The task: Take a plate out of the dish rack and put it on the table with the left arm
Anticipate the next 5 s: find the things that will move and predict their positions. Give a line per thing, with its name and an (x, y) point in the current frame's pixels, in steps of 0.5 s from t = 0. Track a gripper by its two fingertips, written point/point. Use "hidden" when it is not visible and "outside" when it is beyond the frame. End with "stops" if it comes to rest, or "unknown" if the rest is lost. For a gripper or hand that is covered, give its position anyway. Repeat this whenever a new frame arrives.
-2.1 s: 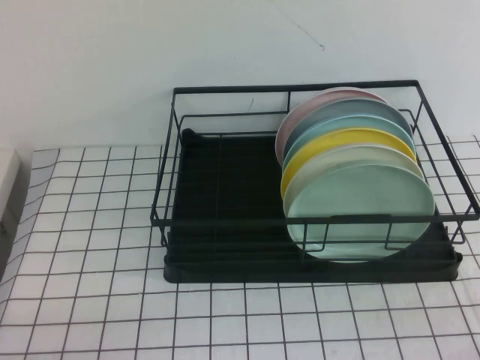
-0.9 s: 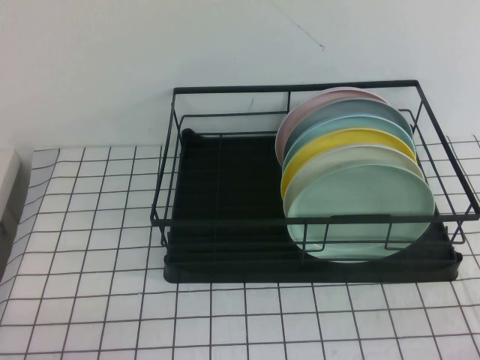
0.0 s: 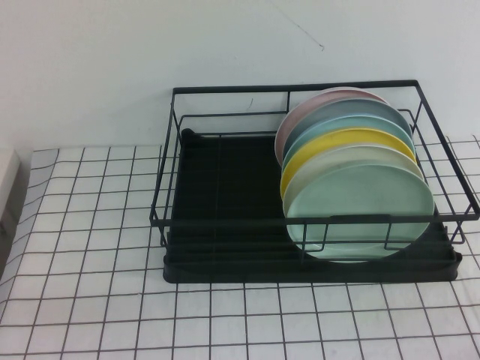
mint green plate: (361, 213) (361, 213) (361, 213) (361, 212) (362, 207) (363, 203) (392, 169) (405, 182) (332, 321) (329, 342) (327, 344)
left gripper: outside outside (139, 180)/(137, 166) (265, 162)/(247, 133) (299, 161)/(287, 141) (332, 159)/(328, 149) (345, 139)/(342, 131) (336, 166)/(332, 161) (289, 294)/(281, 300) (292, 305)/(278, 317) (290, 293)/(274, 306)

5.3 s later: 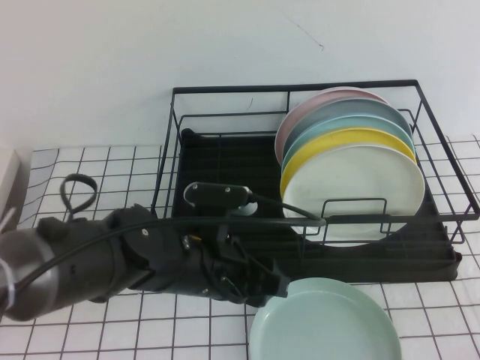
left gripper: (289, 286)/(271, 299) (261, 234)/(261, 268) (240, 213)/(237, 226) (206, 235)/(202, 244) (48, 288)/(46, 296) (20, 332)/(20, 340) (14, 347)/(16, 353) (9, 357)/(10, 358) stops

